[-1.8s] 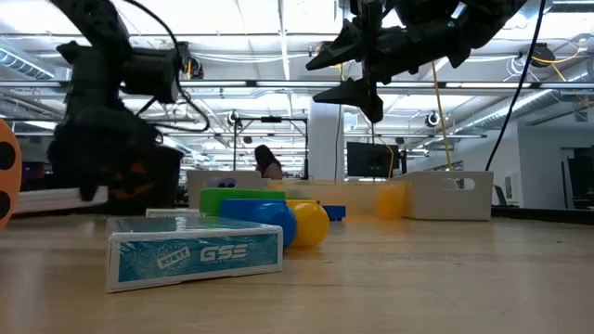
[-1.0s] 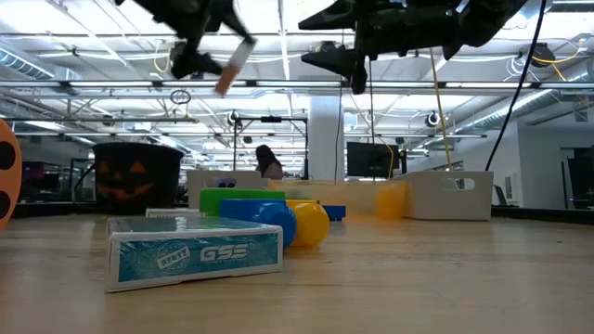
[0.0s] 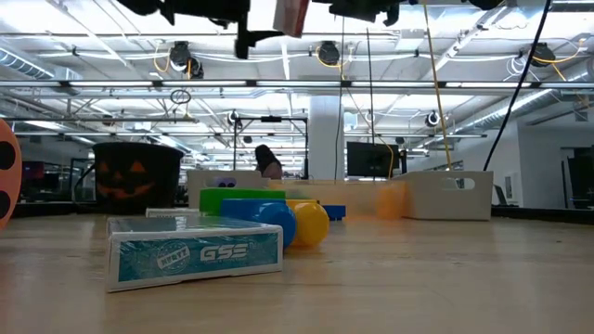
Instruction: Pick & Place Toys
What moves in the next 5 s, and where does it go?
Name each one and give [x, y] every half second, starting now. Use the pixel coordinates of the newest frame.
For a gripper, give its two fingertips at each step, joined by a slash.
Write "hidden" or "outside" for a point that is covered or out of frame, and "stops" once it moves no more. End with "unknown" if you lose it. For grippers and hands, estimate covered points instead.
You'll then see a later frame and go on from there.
red playing card box: [291, 11] [313, 18] [313, 11] [312, 10] [311, 10] [320, 8] [346, 6] [378, 24] [395, 62] [405, 106] [441, 145]
robot's left gripper: [288, 29]/outside [310, 36]/outside [312, 28]/outside [312, 29]/outside [313, 33]/outside [309, 27]/outside [303, 15]/outside [297, 12]/outside outside outside outside
robot's right gripper: outside/[328, 9] [317, 6]/[333, 15] [315, 13]/[331, 21] [321, 18]/[326, 20] [322, 16]/[326, 18] [327, 12]/[330, 14] [356, 5]/[360, 6] [389, 19]/[393, 20] [415, 79]/[419, 80] [416, 97]/[419, 98] [449, 132]/[452, 133]

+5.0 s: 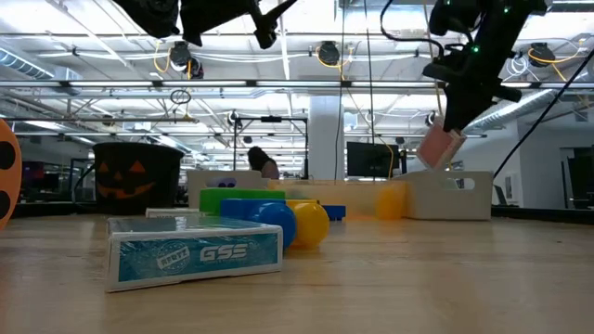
red playing card box: [441, 145] [444, 149] [443, 155] [447, 165] [450, 173] [450, 181] [450, 189] stops
robot's right gripper: [449, 132]/[452, 133] [449, 135]/[453, 137] [450, 133]/[454, 134] [445, 147]/[449, 148] [450, 156]/[454, 156] [453, 164]/[457, 165] [452, 170]/[456, 170] [451, 170]/[458, 170] [449, 170]/[459, 171] [451, 168]/[461, 168] [421, 137]/[430, 140]

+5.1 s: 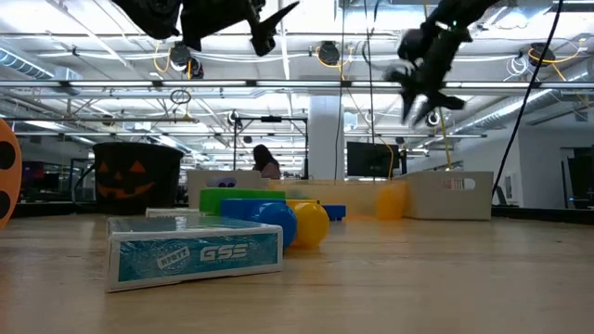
robot's left gripper: [297, 2]/outside [284, 33]/outside [233, 112]/[236, 71] [187, 135]/[189, 111] [226, 124]/[243, 95] [190, 150]/[225, 129] [191, 160]/[232, 140] [228, 170]/[256, 156] [236, 199]/[260, 189] [240, 200]/[257, 193] [236, 207]/[253, 203]
robot's right gripper: [403, 124]/[411, 128] [323, 46]/[328, 54] [302, 61]/[306, 72] [301, 82]/[306, 94] [310, 90]/[313, 102] [331, 77]/[332, 86] [354, 105]/[355, 121] [354, 101]/[356, 124] [354, 103]/[357, 126] [351, 105]/[355, 127] [349, 107]/[355, 128]

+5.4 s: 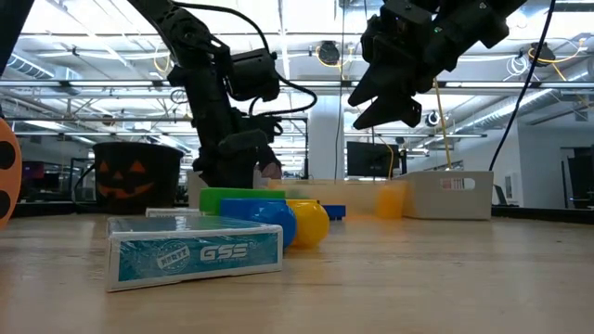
robot's left gripper: [236, 210]/[250, 208] [241, 210]/[248, 209] [244, 209]/[245, 209] [241, 210]/[248, 209] [238, 212]/[251, 204] [267, 174]/[272, 166] [268, 183]/[261, 181] [263, 200]/[256, 201] [268, 198]/[260, 200] [270, 208]/[263, 209] [269, 211]/[264, 213]

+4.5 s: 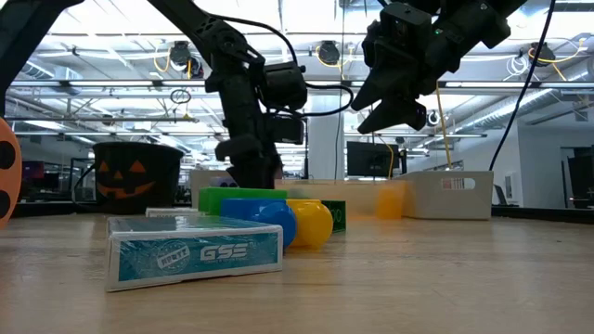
red toy block: hidden [278, 203] [277, 202] [288, 177] [304, 112] [319, 39] [329, 0] hidden hidden hidden hidden
robot's left gripper: [270, 208]/[263, 209] [269, 211]/[264, 213] [267, 212]/[266, 212] [284, 188]/[284, 187] [284, 134]/[284, 133] [312, 52]/[312, 47] outside outside outside outside outside
robot's right gripper: [353, 112]/[359, 133] [353, 112]/[359, 133] [353, 111]/[359, 133] [353, 112]/[359, 133] [354, 93]/[358, 117] [353, 9]/[354, 35] outside outside outside outside outside

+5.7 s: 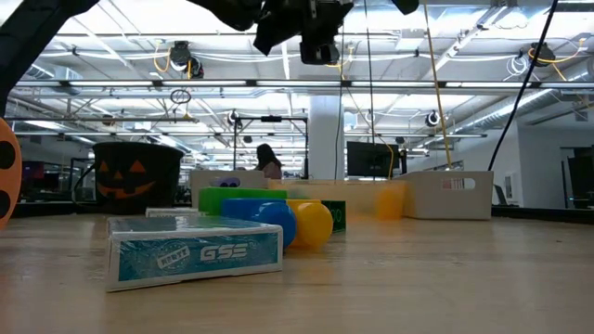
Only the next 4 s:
red toy block: hidden hidden [370, 0] [345, 33] [337, 90] [342, 130] [348, 155] [353, 177] [355, 187]
robot's left gripper: [347, 4]/outside [333, 33]/[330, 1] outside outside outside outside [287, 14]/outside [279, 1]/outside [280, 4]/outside
robot's right gripper: outside outside [371, 0]/outside [346, 49]/[351, 45] [332, 106]/[336, 106] [353, 148]/[356, 149] [359, 170]/[360, 171] [362, 190]/[362, 190] [363, 202]/[365, 201]

